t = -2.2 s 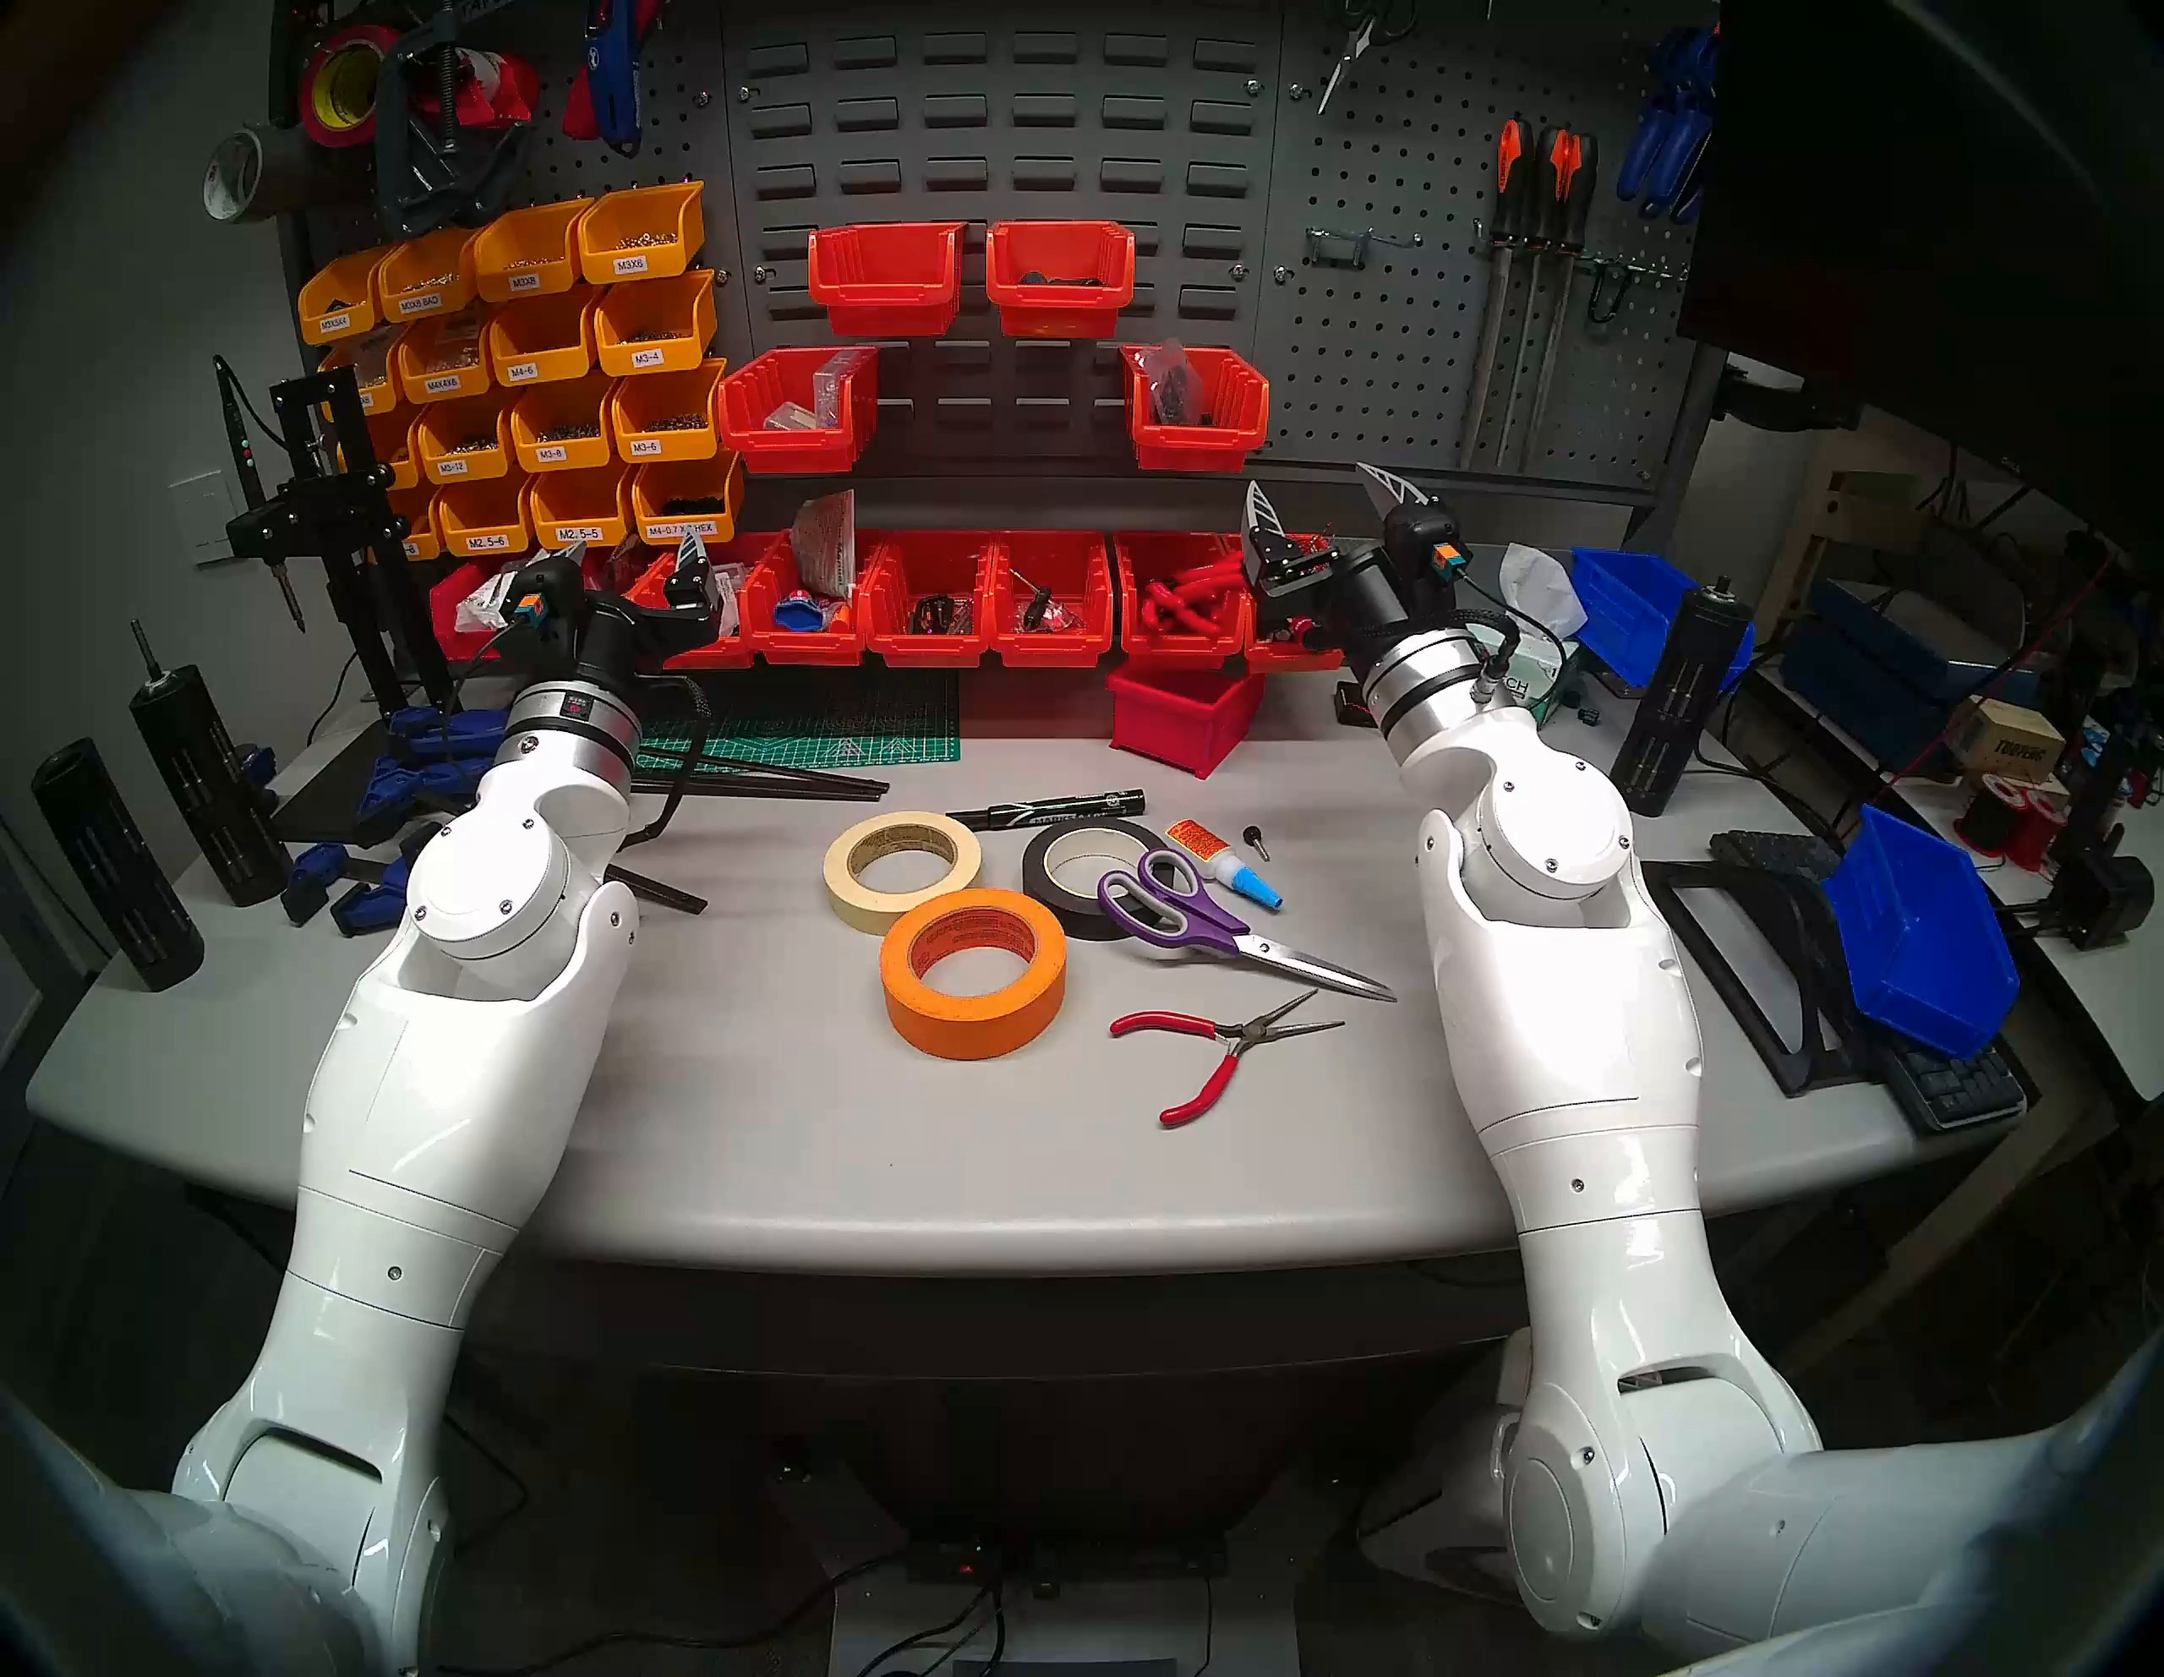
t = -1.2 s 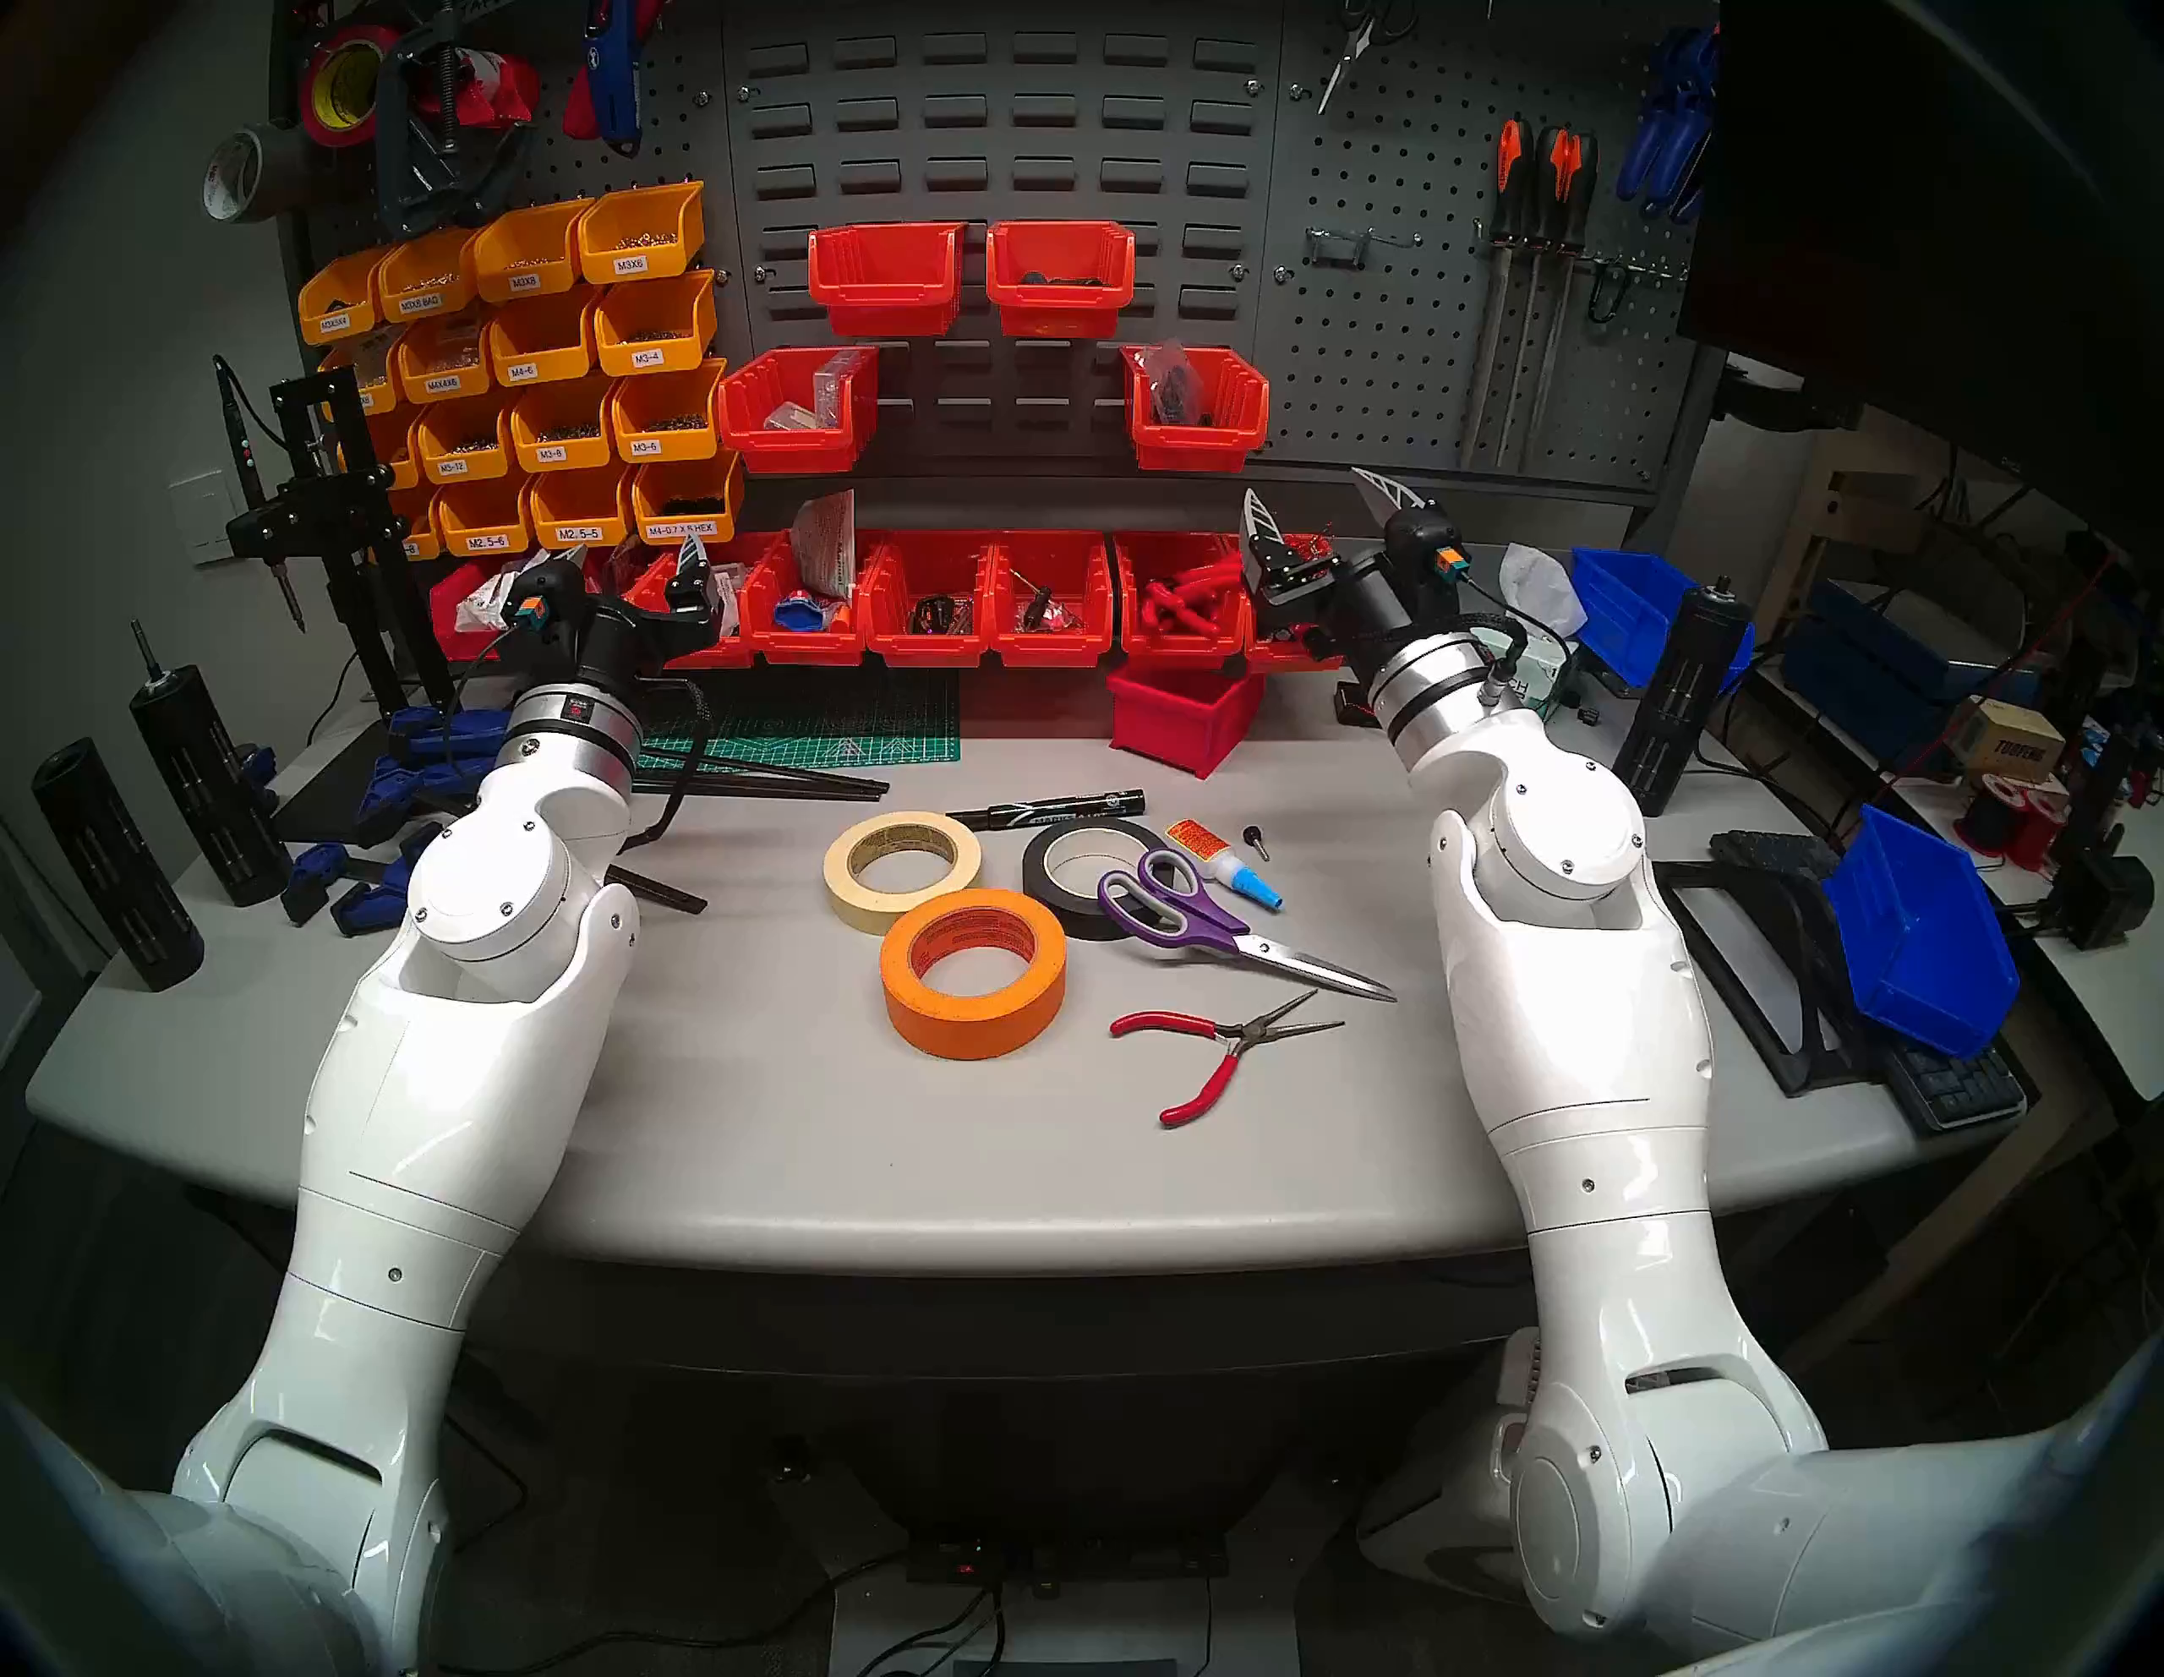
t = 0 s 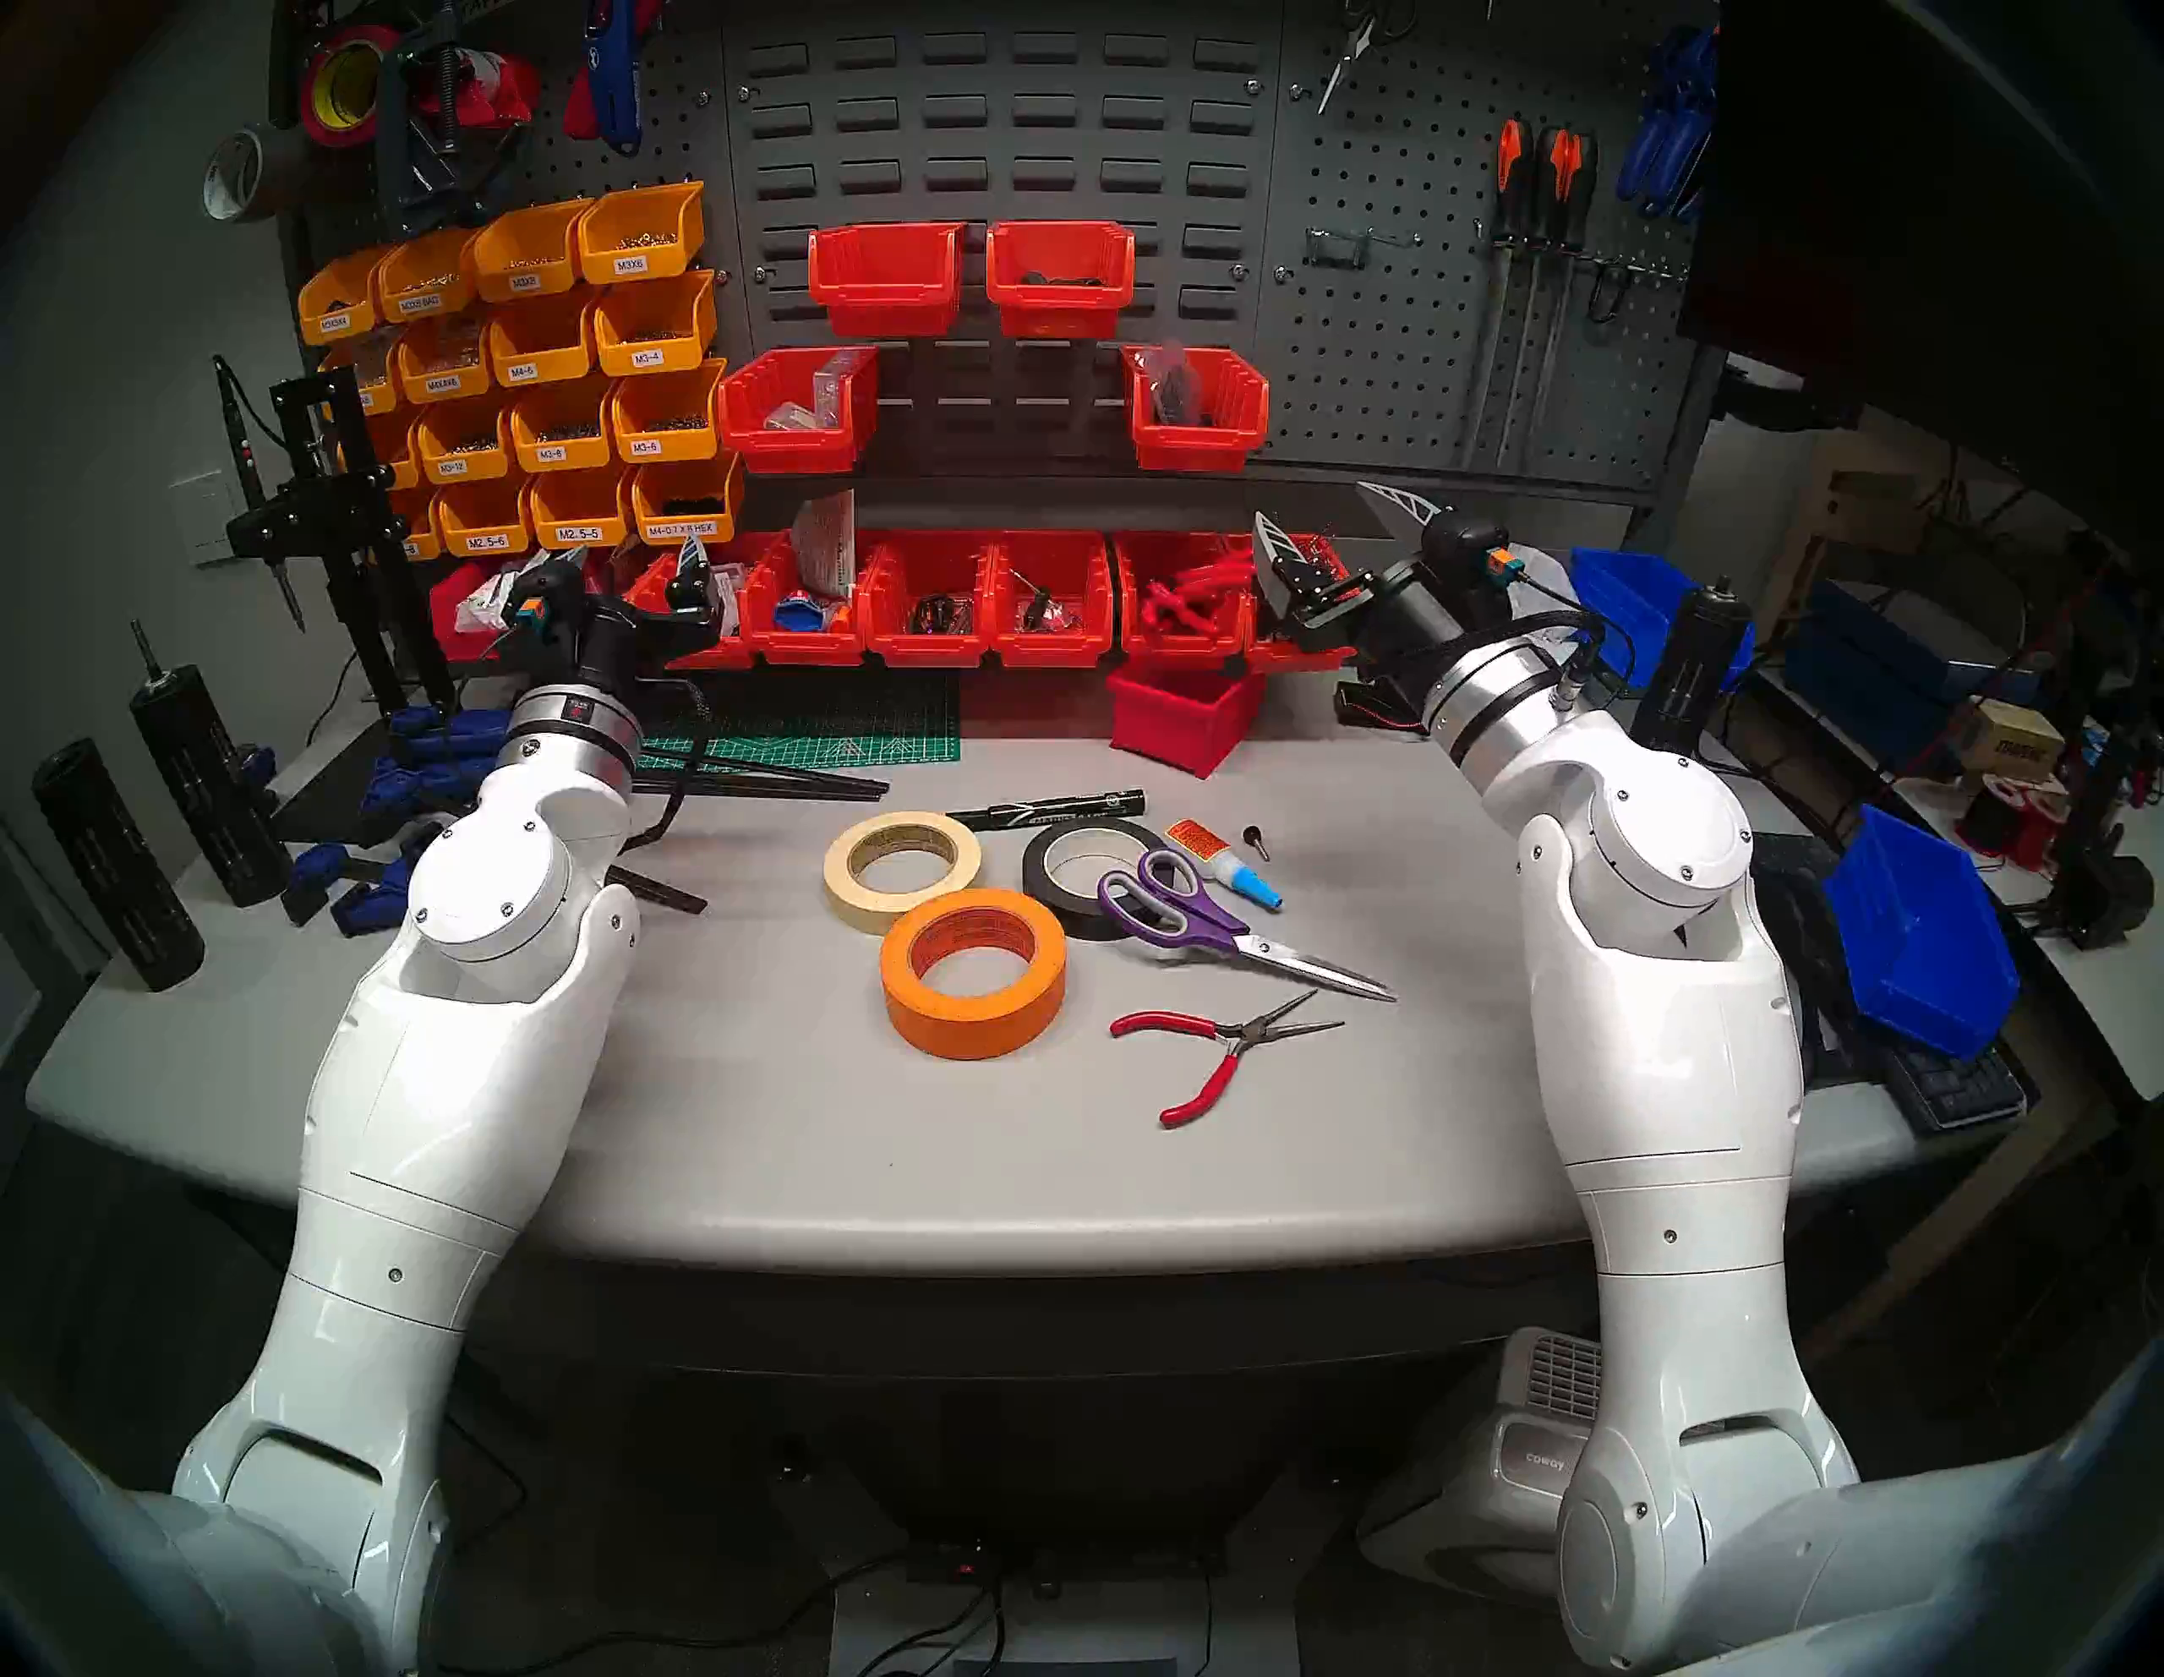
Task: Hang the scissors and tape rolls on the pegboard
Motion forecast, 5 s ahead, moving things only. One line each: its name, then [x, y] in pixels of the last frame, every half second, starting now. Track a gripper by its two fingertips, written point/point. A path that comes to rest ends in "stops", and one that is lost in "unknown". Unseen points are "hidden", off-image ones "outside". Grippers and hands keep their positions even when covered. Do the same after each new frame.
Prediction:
robot's right gripper: [1393, 525]/[1295, 556] [1399, 568]/[1304, 601] [1400, 594]/[1309, 632] [1391, 621]/[1307, 667] [1354, 672]/[1280, 728] [1308, 718]/[1243, 779] [1290, 760]/[1231, 820] [1294, 796]/[1239, 857] [1281, 831]/[1231, 894] [1294, 846]/[1244, 911] [1313, 857]/[1264, 921]

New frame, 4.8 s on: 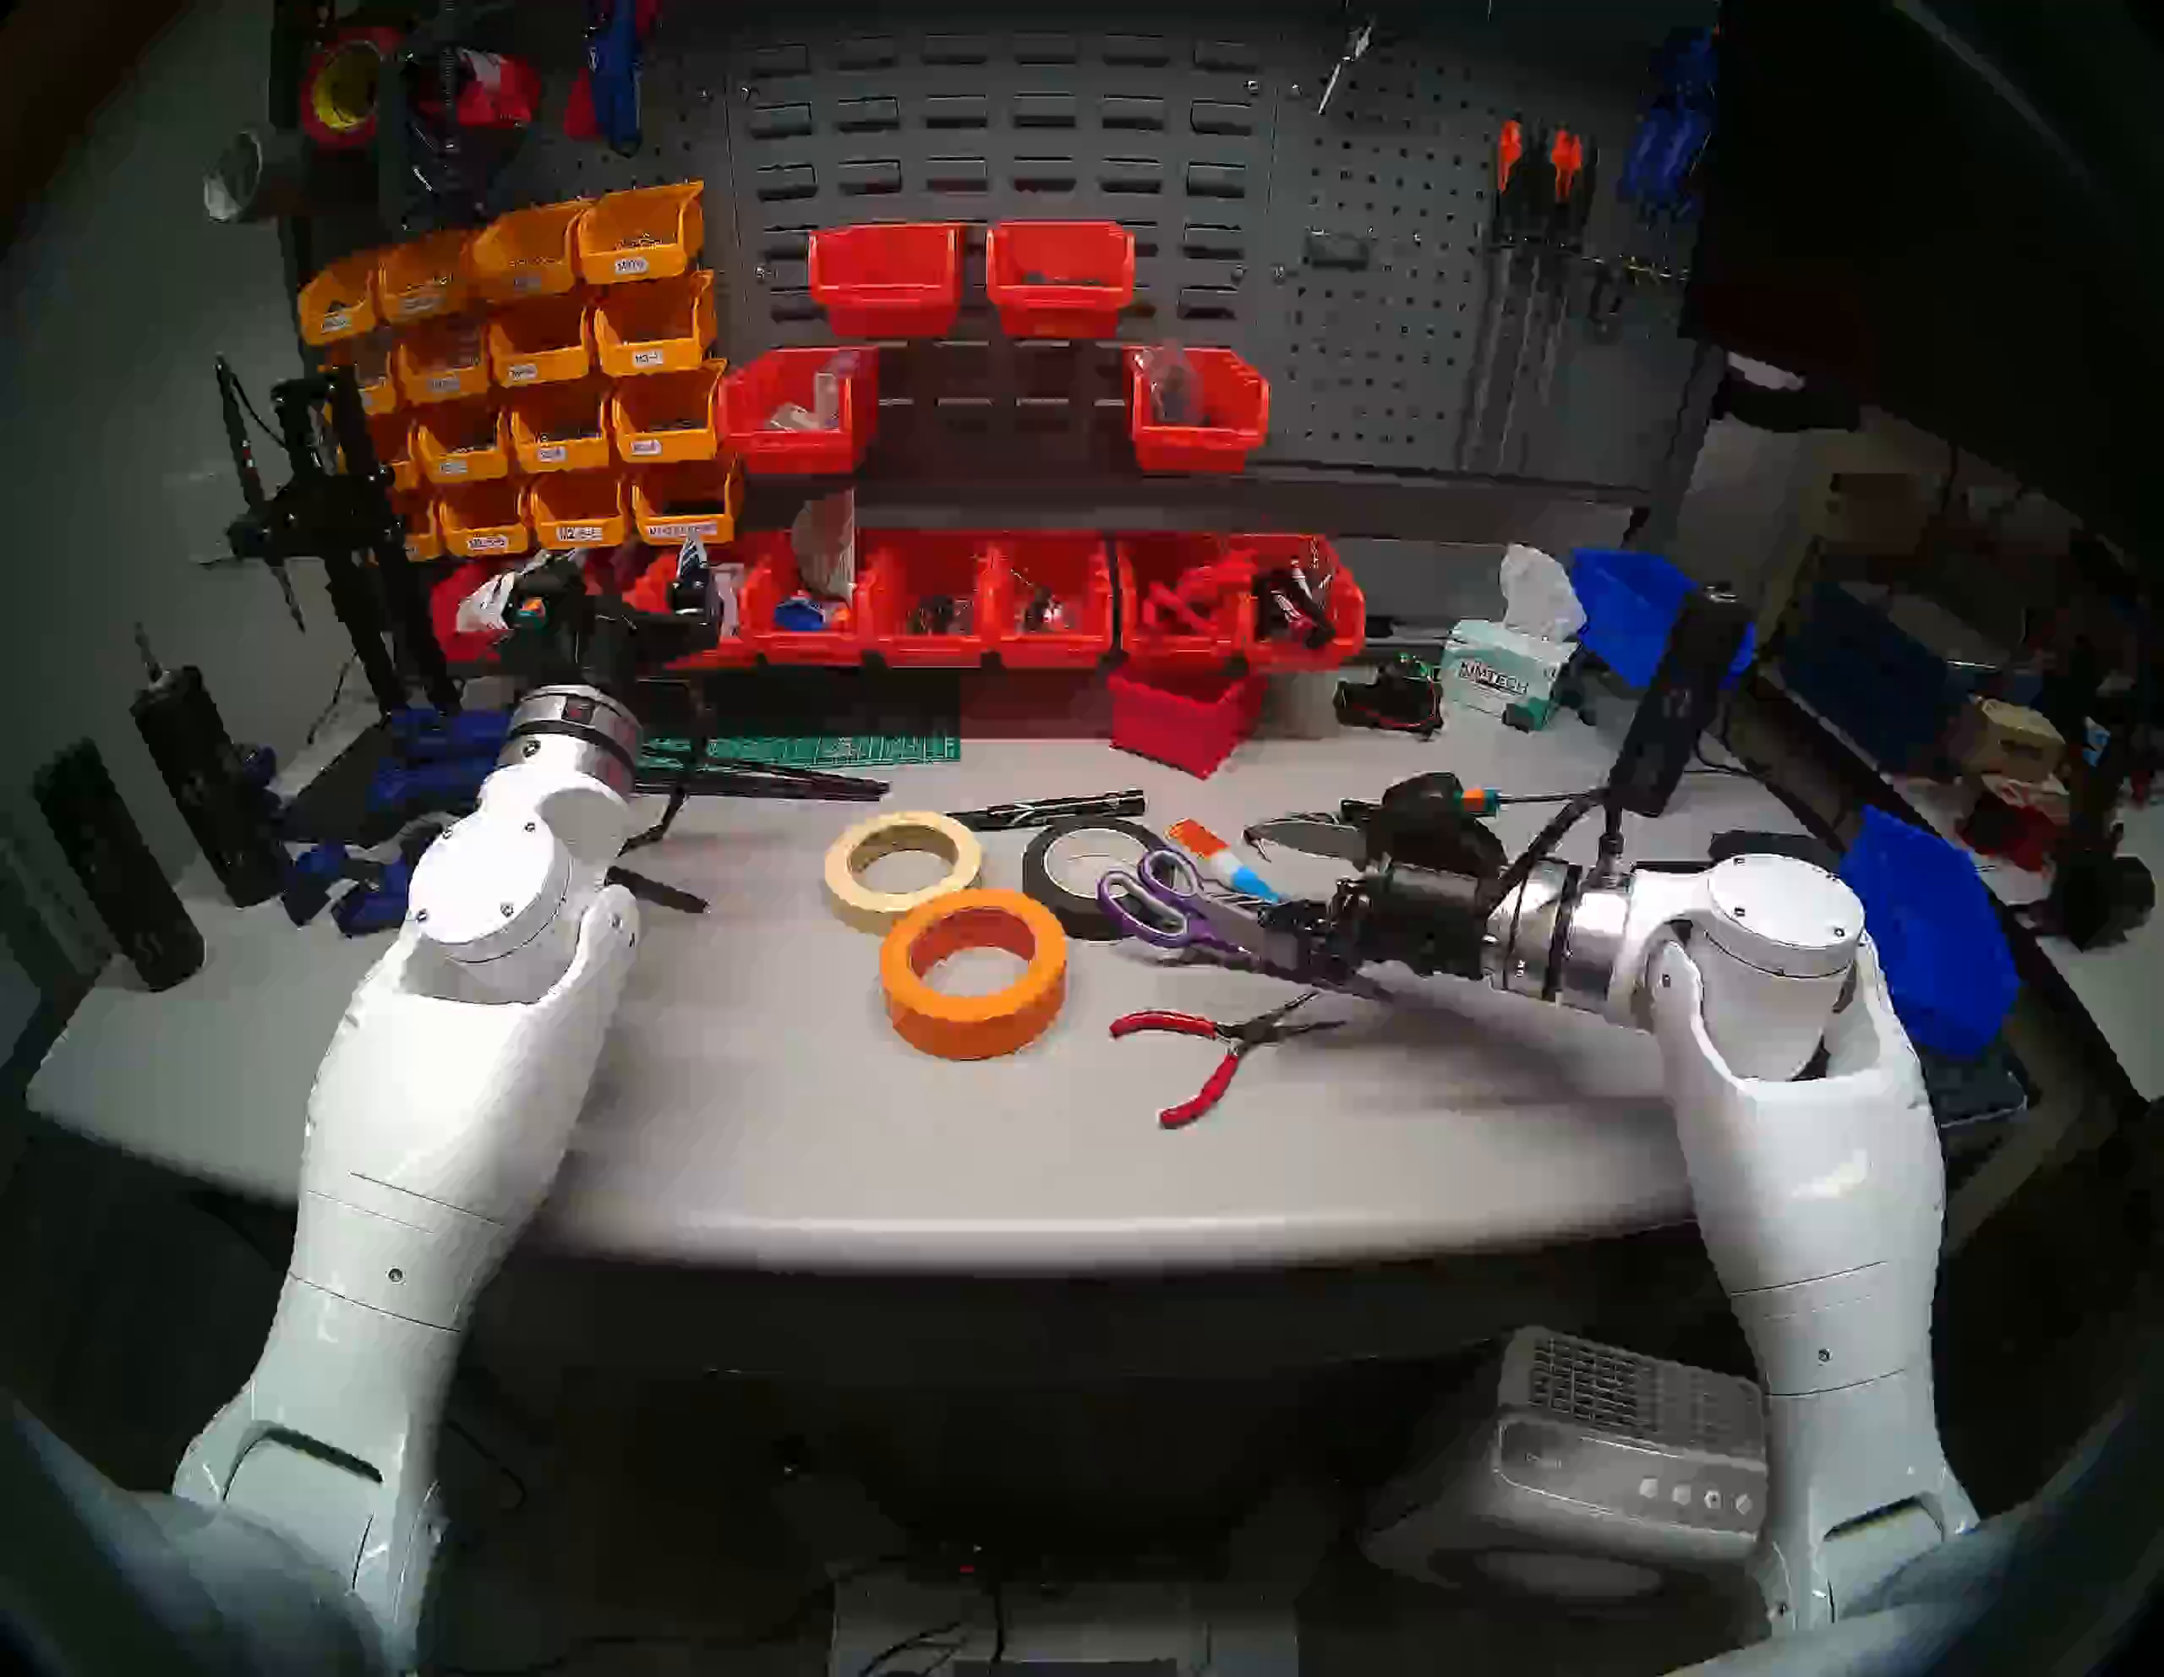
robot's right gripper: [1307, 850]/[1257, 915] [1314, 866]/[1268, 930] [1313, 876]/[1268, 939] [1319, 893]/[1274, 948] [1315, 907]/[1277, 962] [1300, 893]/[1263, 941] [1282, 897]/[1247, 949] [1299, 909]/[1266, 961] [1301, 920]/[1269, 974] [1309, 926]/[1279, 981] [1310, 929]/[1282, 986]

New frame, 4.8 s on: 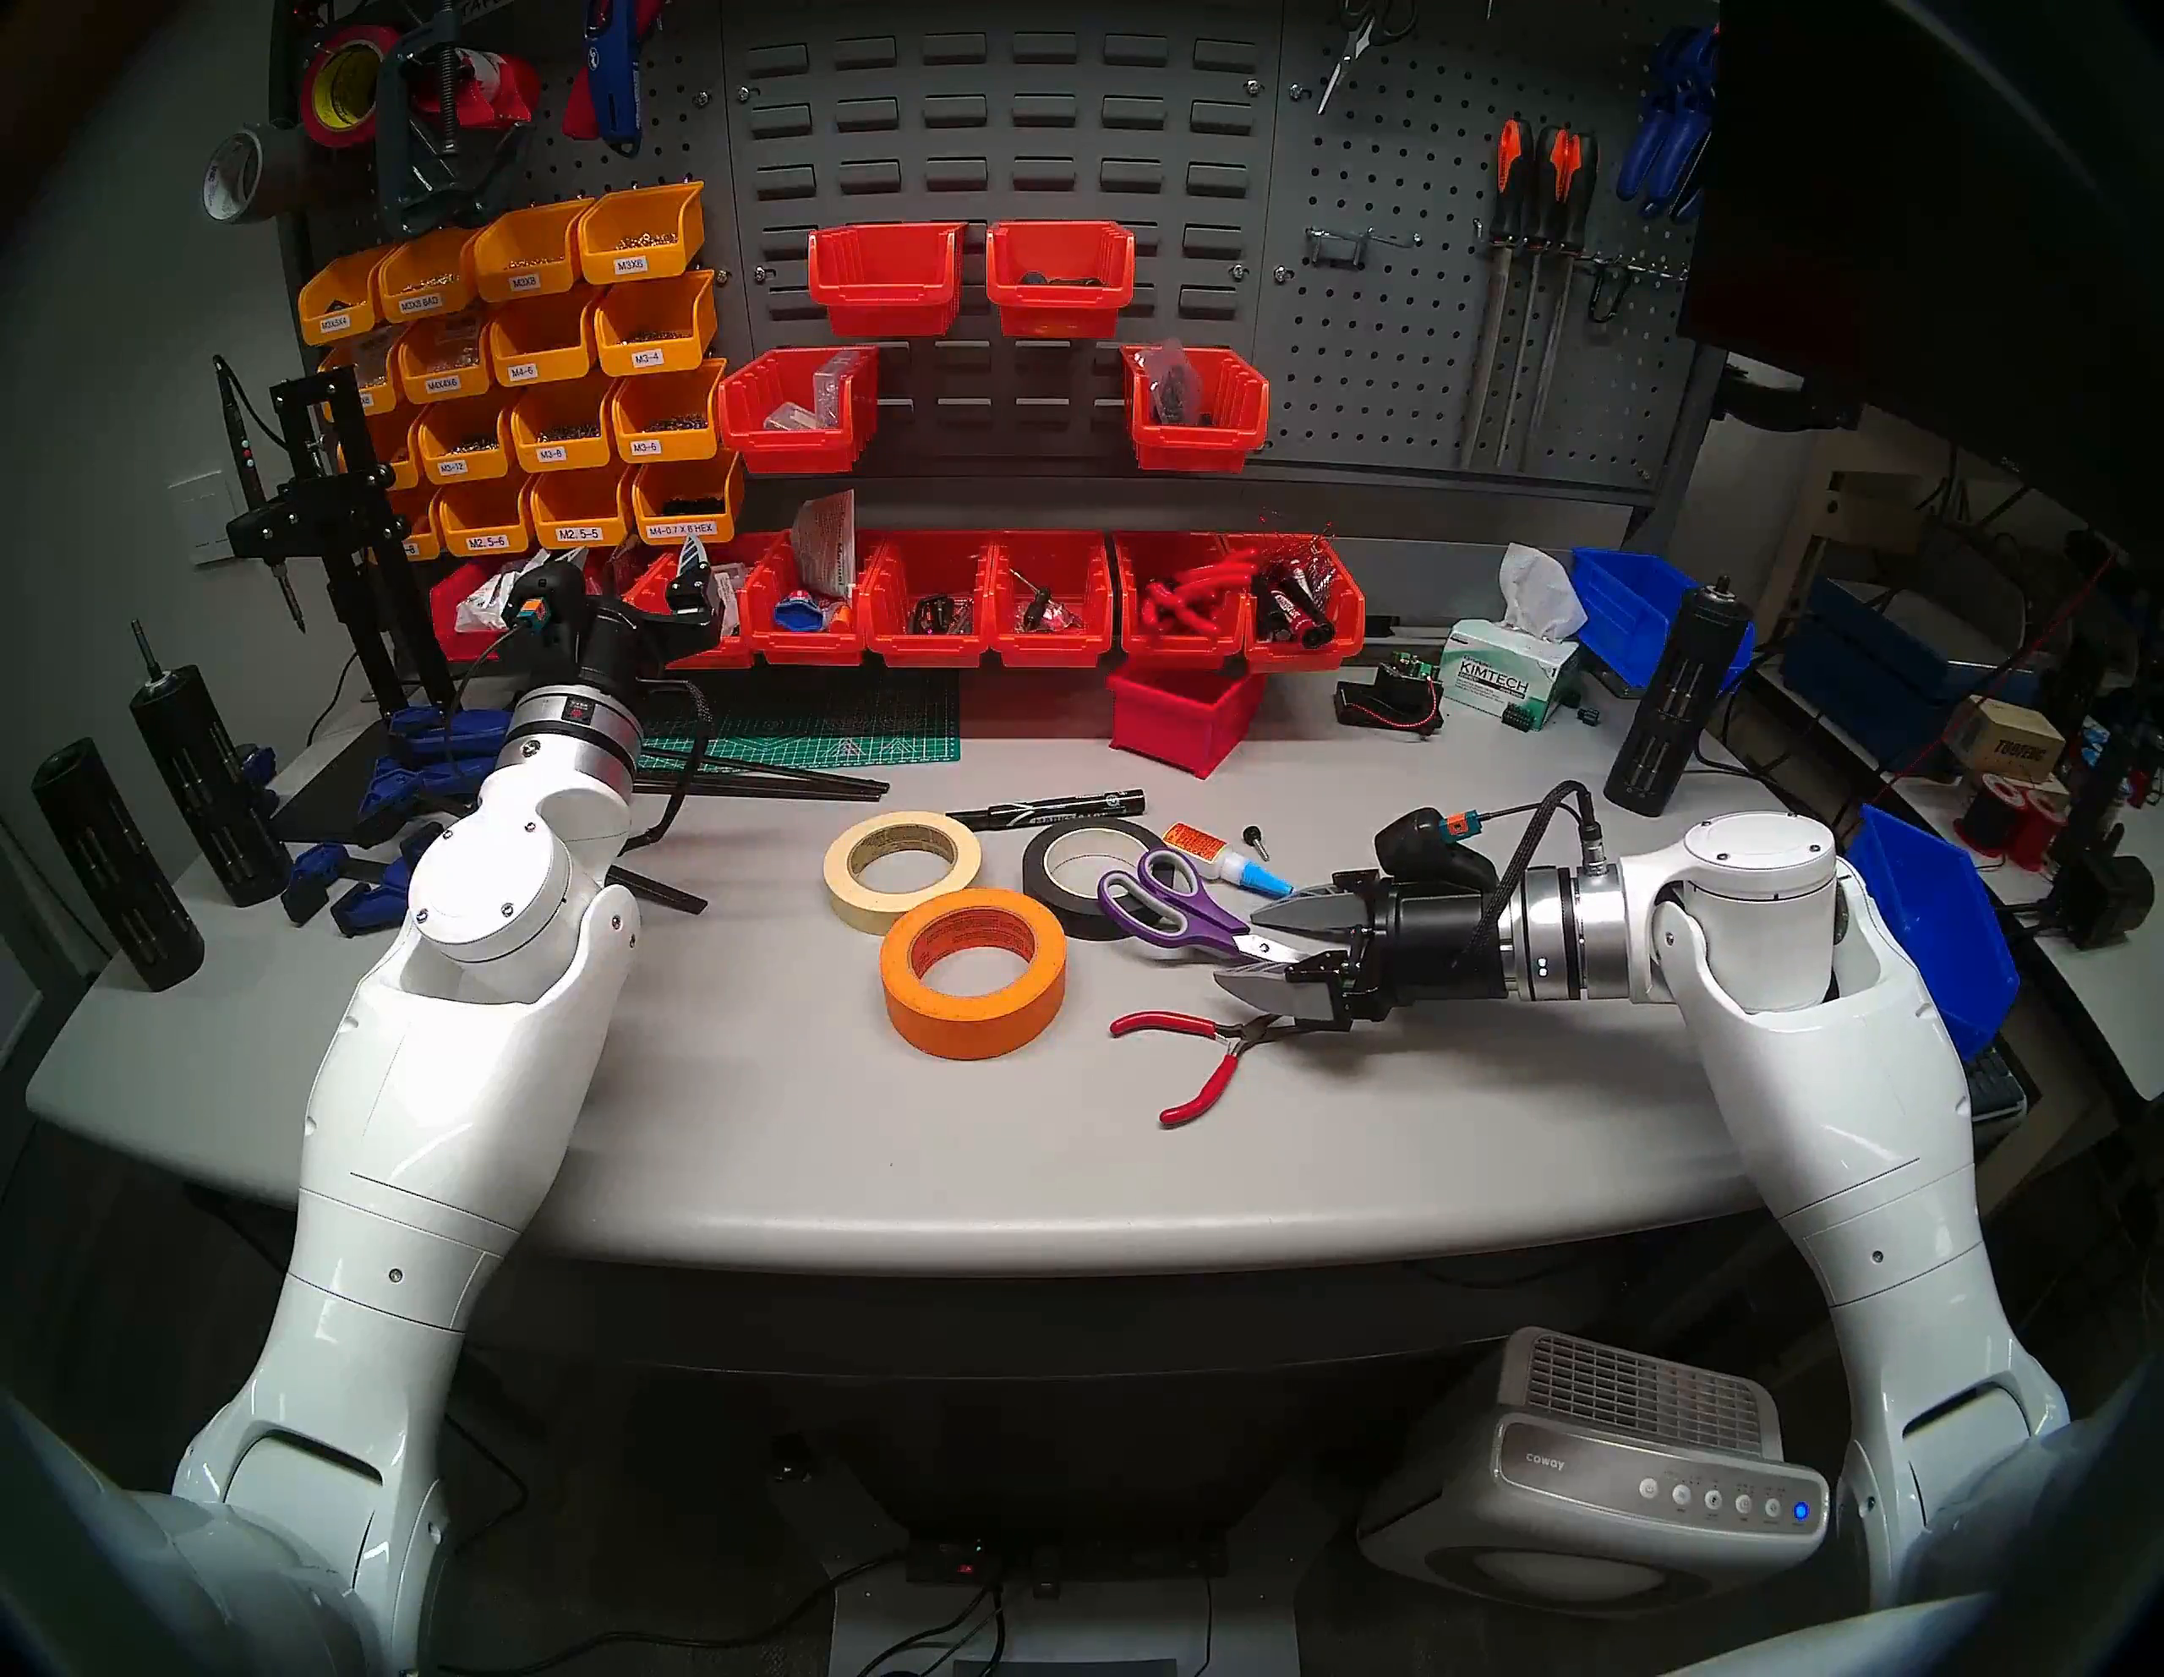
purple-handled scissors: [1217, 923] [1217, 923] [1217, 923] [1217, 923] [1211, 924] [1194, 926] [1201, 908] [1206, 881] [1210, 846] [1222, 789] [1239, 725]
robot's right gripper: [1311, 927]/[1282, 984] [1306, 925]/[1279, 982] [1295, 921]/[1268, 978] [1291, 921]/[1264, 979] [1276, 951]/[1275, 952] [1276, 949]/[1275, 950] [1281, 932]/[1281, 933] [1285, 908]/[1285, 910] [1284, 881]/[1283, 883] [1290, 833]/[1289, 835] [1299, 771]/[1297, 773]

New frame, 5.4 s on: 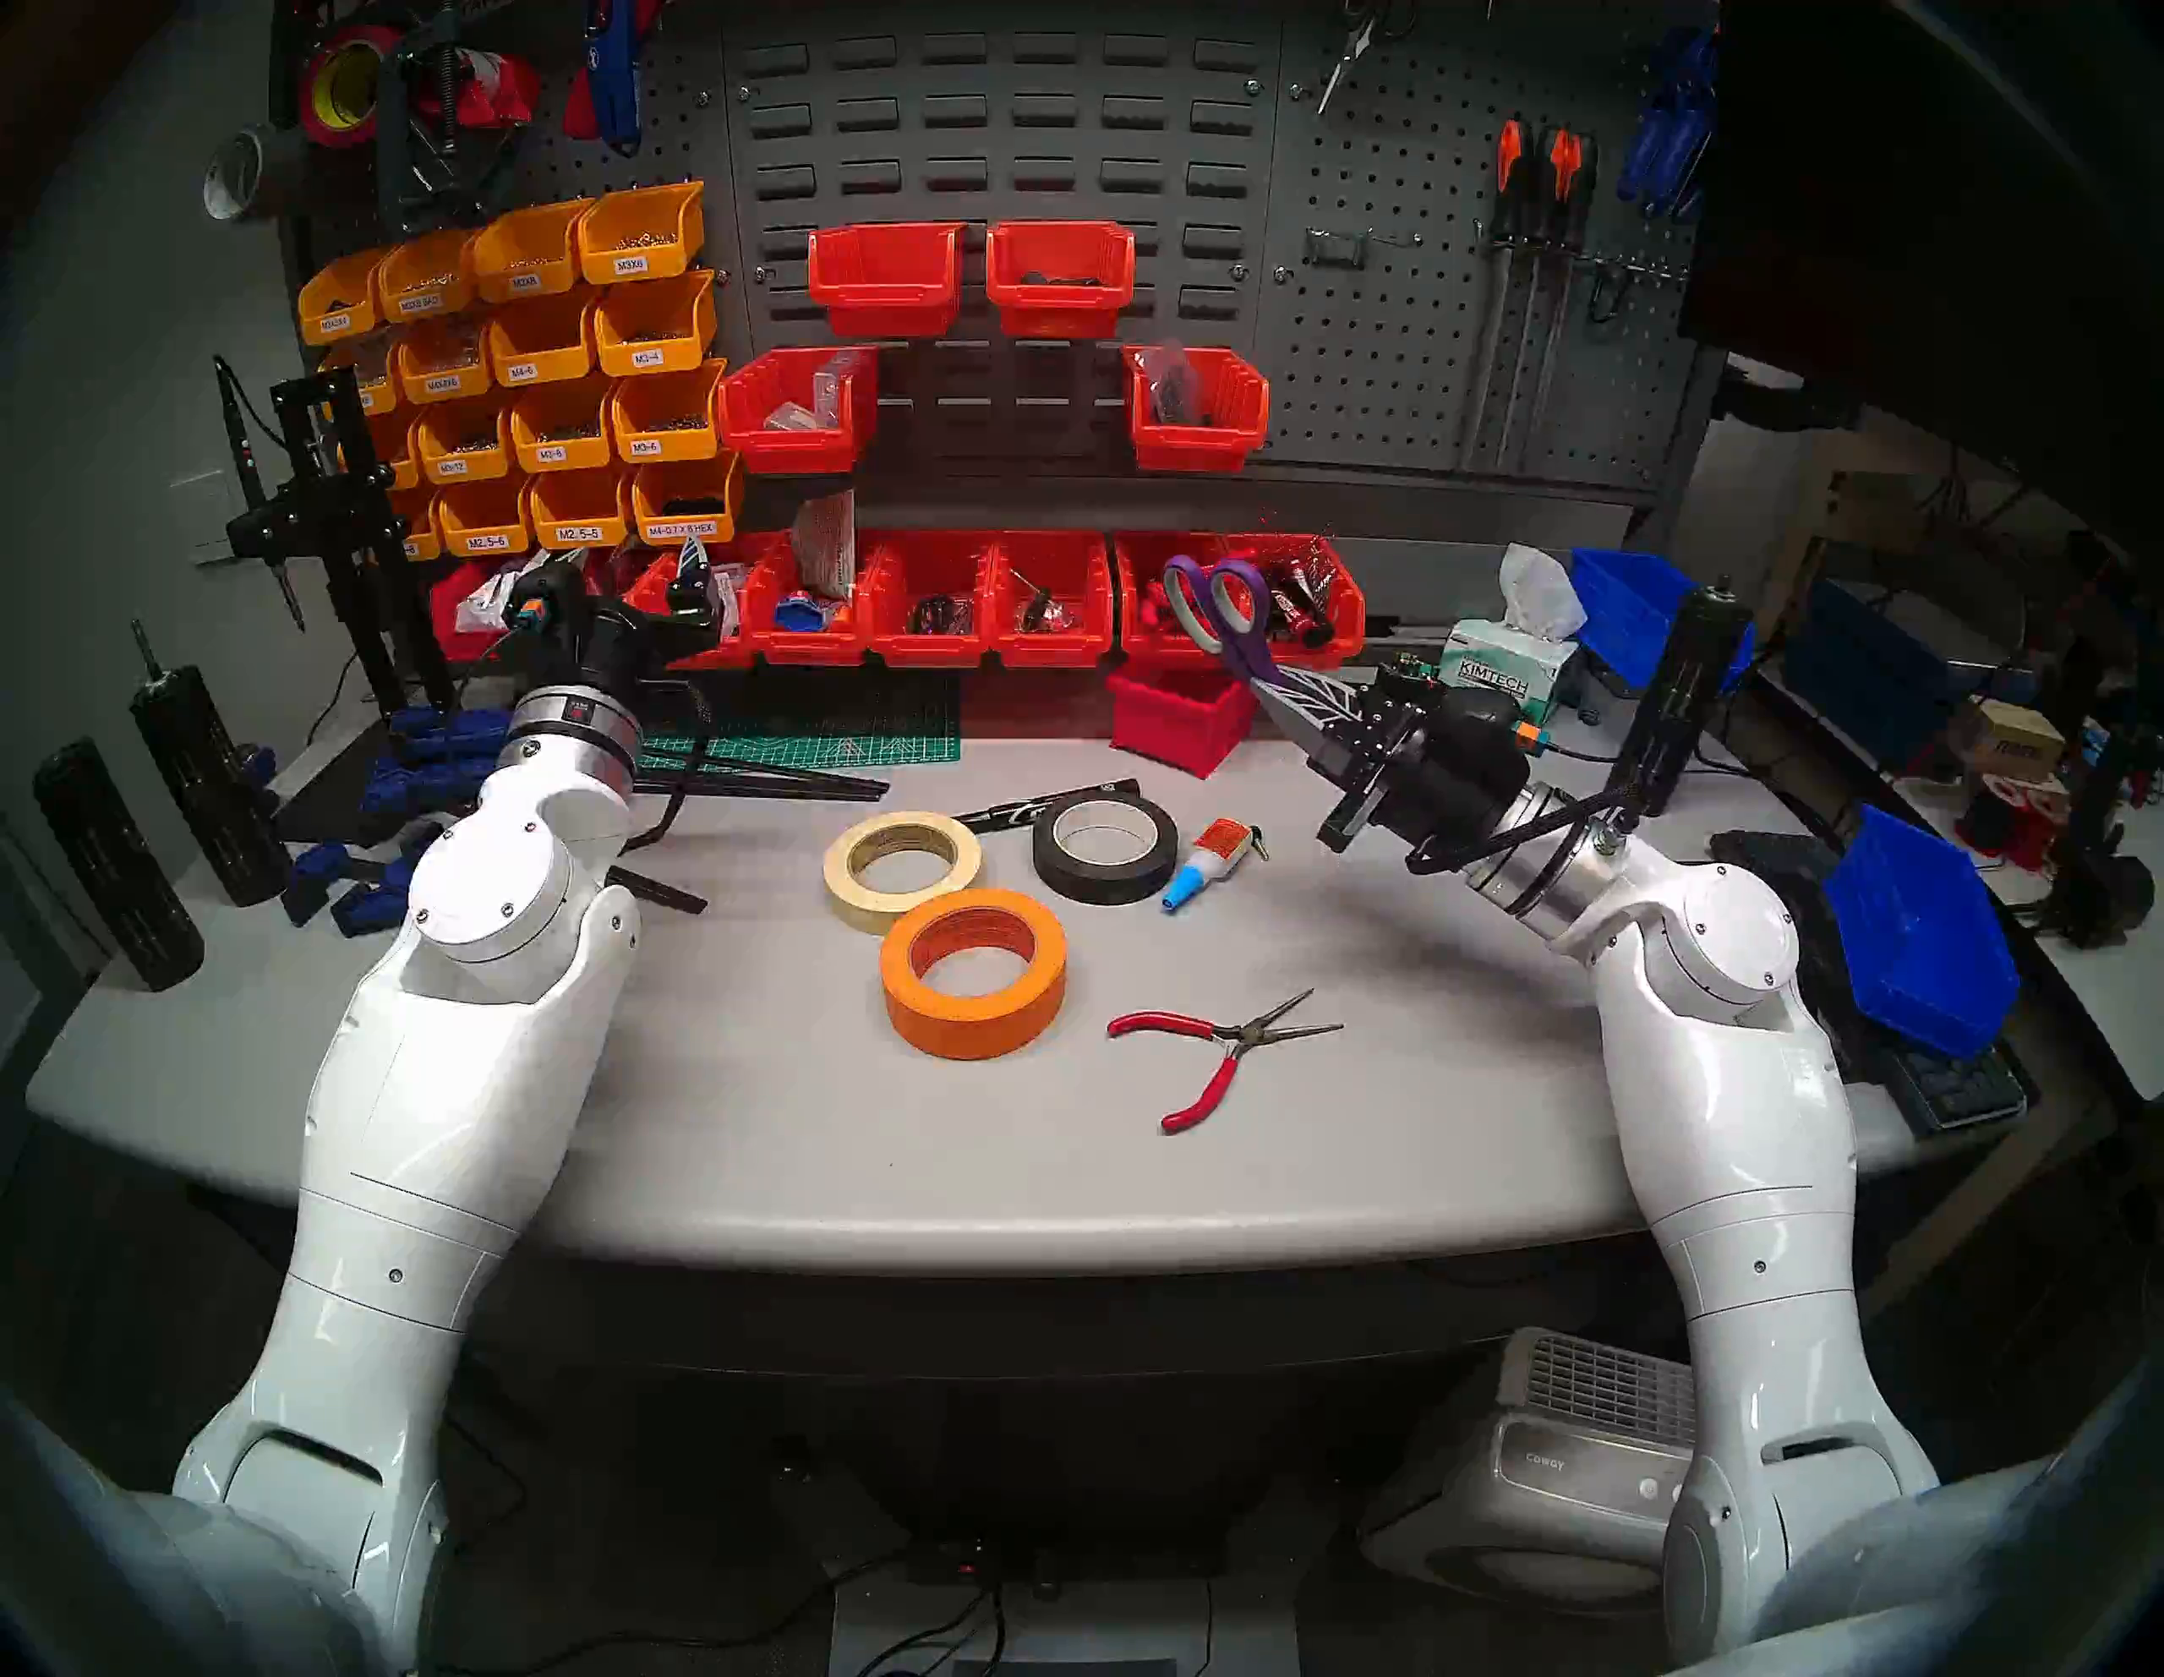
purple-handled scissors: [1258, 663] [1282, 618] [1312, 547] [1352, 478] [1385, 420] [1411, 375] [1422, 354] [1410, 352] [1410, 341] [1433, 341] [1423, 358]
robot's right gripper: [1313, 722]/[1311, 724] [1331, 680]/[1329, 681] [1347, 625]/[1346, 627] [1385, 553]/[1383, 555] [1419, 499]/[1417, 500] [1432, 449]/[1430, 450] [1456, 427]/[1453, 428] [1435, 430]/[1432, 431] [1436, 417]/[1434, 418] [1482, 413]/[1480, 414] [1467, 428]/[1466, 429]

